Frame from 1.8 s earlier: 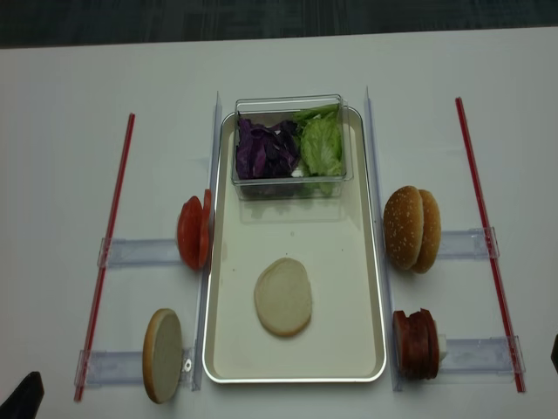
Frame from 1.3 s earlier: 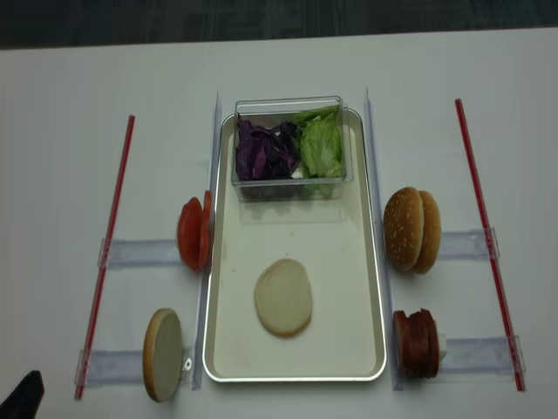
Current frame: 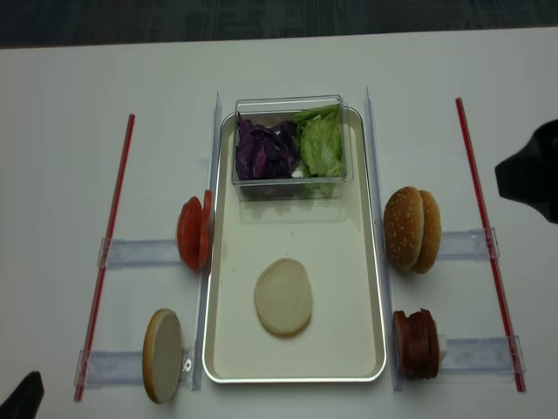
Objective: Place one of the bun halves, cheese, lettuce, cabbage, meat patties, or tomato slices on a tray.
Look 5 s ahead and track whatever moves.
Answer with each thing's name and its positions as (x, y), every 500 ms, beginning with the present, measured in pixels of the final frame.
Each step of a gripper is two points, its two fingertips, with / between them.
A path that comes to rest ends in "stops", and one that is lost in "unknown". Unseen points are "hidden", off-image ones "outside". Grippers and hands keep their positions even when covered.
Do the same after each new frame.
right gripper: (500, 194)/(551, 218) (428, 154)/(481, 147) (376, 100)/(431, 84) (347, 78)/(393, 67) (323, 99)/(364, 87) (307, 124)/(344, 111) (305, 137)/(338, 124) (306, 147)/(337, 136) (311, 153)/(334, 145) (318, 154)/(325, 151) (320, 147)/(325, 144)

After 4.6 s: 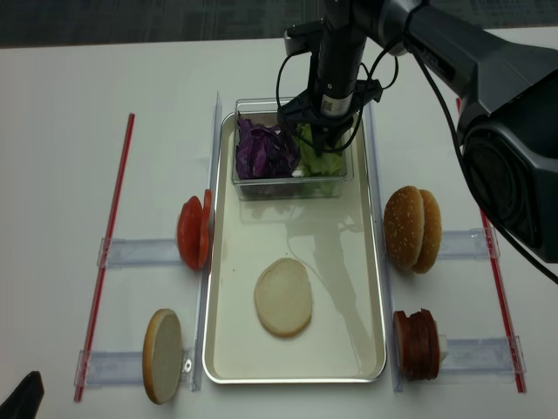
green lettuce leaf: (320, 148) (319, 143) (318, 136) (309, 125) (296, 168) (288, 248) (280, 294) (284, 294) stops
right gripper: (319, 155)/(324, 152) (320, 146)/(325, 143) (320, 138)/(325, 135) (307, 126)/(312, 124) (292, 172)/(297, 169) (285, 253)/(290, 250) (274, 298)/(279, 296) (280, 298)/(285, 295) (280, 300)/(285, 298) (269, 312)/(301, 284) (261, 309)/(297, 275)

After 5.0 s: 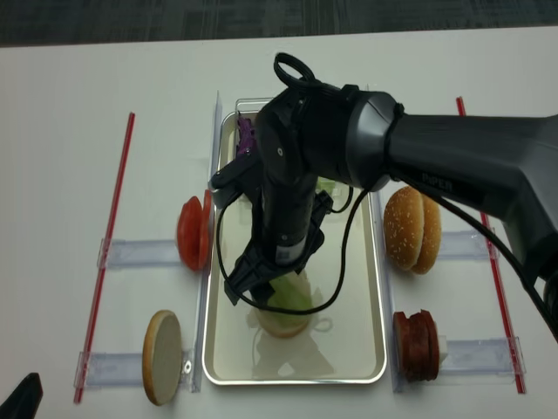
right gripper: (261, 309)/(297, 275) (261, 244)/(301, 215) (322, 180)/(364, 162) (383, 115)/(427, 109) (447, 99)/(495, 100) (498, 108)/(537, 113) (532, 124)/(556, 131) outside outside outside outside

